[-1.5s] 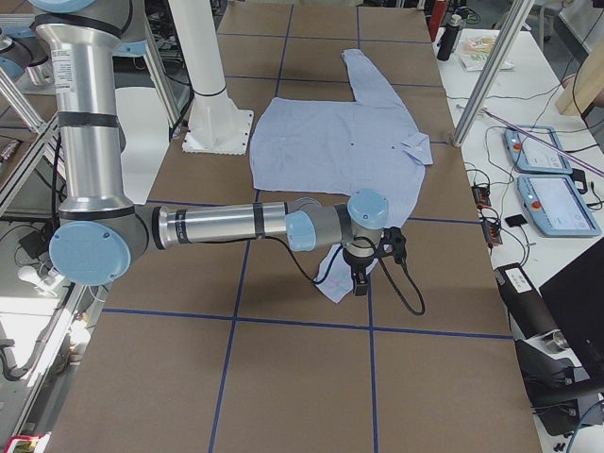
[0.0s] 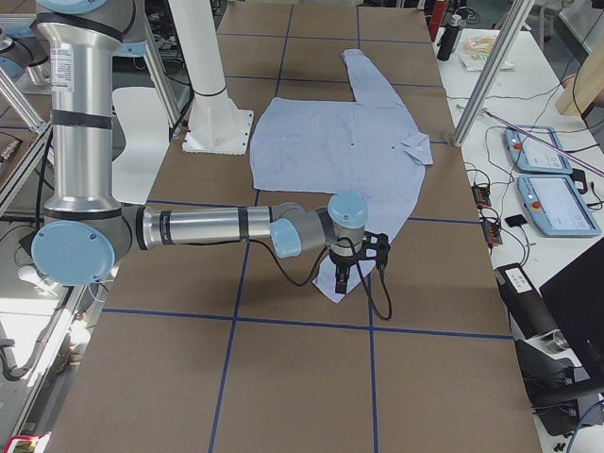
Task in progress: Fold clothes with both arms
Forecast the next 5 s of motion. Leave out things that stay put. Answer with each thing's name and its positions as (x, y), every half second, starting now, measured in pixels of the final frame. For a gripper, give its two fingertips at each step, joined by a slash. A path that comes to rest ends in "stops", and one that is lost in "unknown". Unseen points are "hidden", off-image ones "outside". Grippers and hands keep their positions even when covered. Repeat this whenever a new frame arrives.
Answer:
light blue shirt: (346, 159) (346, 159) (346, 159) (346, 159) (346, 159) (346, 159) (346, 159) (346, 156) (346, 152) (344, 147) (343, 143)
robot's right gripper: (344, 260)/(341, 289) (341, 259)/(330, 284) (331, 263)/(320, 285) (327, 270)/(316, 290) (326, 271)/(317, 289) (324, 273)/(317, 286) (321, 277)/(321, 277) (336, 243)/(336, 243) (367, 181)/(367, 181) (380, 141)/(380, 141) (378, 119)/(378, 119)

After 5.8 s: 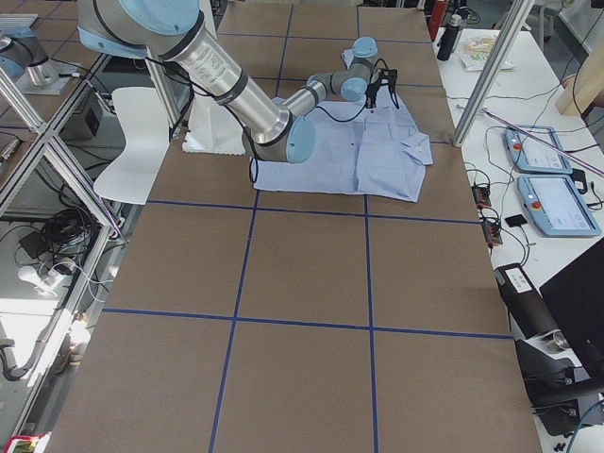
robot's left gripper: outside outside outside (357, 10)/(353, 15) (358, 34)/(357, 39) (350, 47)/(351, 52) (348, 50)/(348, 53) (347, 51)/(348, 54) (348, 52)/(349, 53) (357, 49)/(357, 49) (368, 64)/(368, 64)
robot's right gripper: (373, 108)/(373, 108) (372, 107)/(372, 107) (372, 96)/(370, 107) (376, 98)/(370, 117) (382, 114)/(374, 133) (386, 119)/(378, 138) (386, 121)/(378, 140) (388, 124)/(380, 143) (391, 126)/(382, 145) (396, 132)/(387, 152) (401, 169)/(394, 192)

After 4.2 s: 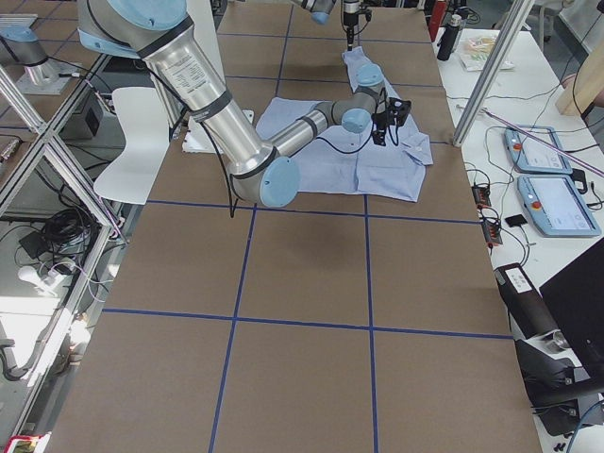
robot's left gripper: (349, 52)/(349, 52) (363, 50)/(363, 50) (368, 75)/(368, 75) (366, 106)/(366, 106) (367, 121)/(367, 121) (366, 128)/(366, 128) (362, 136)/(362, 136) (361, 141)/(362, 142) (359, 136)/(361, 140) (341, 105)/(341, 108) (332, 72)/(326, 77)
robot's right gripper: (392, 126)/(383, 145) (398, 140)/(390, 161) (401, 185)/(394, 208) (400, 205)/(395, 230) (401, 207)/(396, 232) (402, 206)/(397, 231) (402, 206)/(397, 231) (402, 206)/(397, 231) (402, 206)/(397, 231) (390, 201)/(381, 225) (352, 182)/(336, 202)

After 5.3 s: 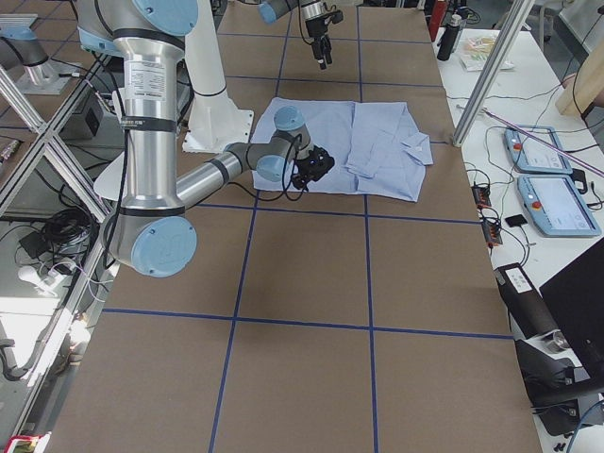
robot's left gripper: (330, 66)/(324, 71) (325, 60)/(319, 65) (325, 58)/(320, 63) (325, 58)/(320, 63) (325, 58)/(320, 64) (325, 59)/(320, 64) (324, 59)/(320, 64) (321, 58)/(318, 64) (318, 58)/(316, 64) (306, 62)/(304, 67) (283, 76)/(284, 81)
robot's right gripper: (327, 174)/(310, 191) (289, 171)/(270, 184) (272, 175)/(254, 185) (269, 177)/(252, 187) (267, 180)/(252, 189) (259, 185)/(256, 187) (256, 186)/(255, 186) stops

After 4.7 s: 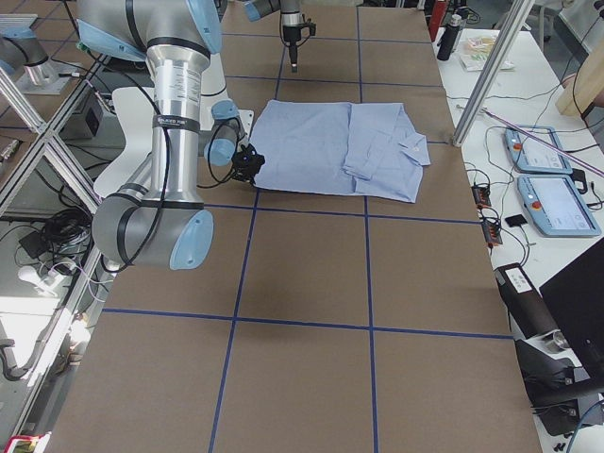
light blue shirt: (337, 151) (337, 151) (337, 151) (337, 151) (337, 151) (337, 151) (337, 151) (337, 151) (338, 149) (340, 147) (349, 148)
robot's left gripper: (295, 69)/(295, 73) (276, 81)/(278, 87) (267, 90)/(268, 96) (267, 94)/(268, 100) (268, 99)/(269, 105) (270, 101)/(271, 105) (272, 101)/(273, 105) (272, 103)/(272, 103) (274, 98)/(274, 98) (282, 87)/(282, 87) (308, 77)/(308, 77)
robot's right gripper: (253, 184)/(253, 184) (253, 185)/(253, 185) (253, 184)/(253, 184) (253, 184)/(253, 184) (253, 183)/(253, 183) (253, 183)/(253, 183) (254, 183)/(253, 183) (253, 182)/(253, 182) (254, 178)/(253, 179) (256, 169)/(256, 169) (279, 164)/(278, 165)

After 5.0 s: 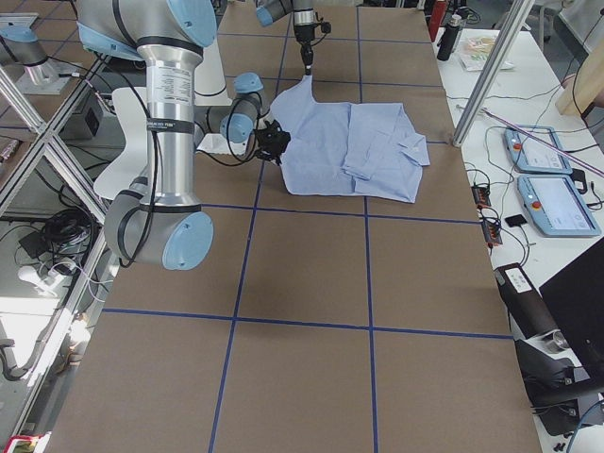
light blue shirt: (349, 148) (359, 150) (369, 152) (372, 152) (374, 152) (377, 152) stops
robot's left gripper: (307, 77)/(307, 77) (337, 75)/(337, 75) (356, 76)/(356, 76) (369, 84)/(369, 84) (380, 94)/(381, 94) (387, 99)/(387, 99) (391, 101)/(391, 101) (394, 99)/(397, 101) (397, 93)/(400, 96) (391, 91)/(394, 93) (390, 90)/(393, 92)
robot's right gripper: (278, 164)/(278, 165) (321, 167)/(321, 167) (356, 169)/(356, 169) (383, 173)/(382, 173) (395, 183)/(395, 184) (404, 190)/(404, 190) (408, 197)/(408, 197) (417, 191)/(411, 196) (423, 177)/(408, 191) (386, 176)/(370, 190) (358, 182)/(341, 195)

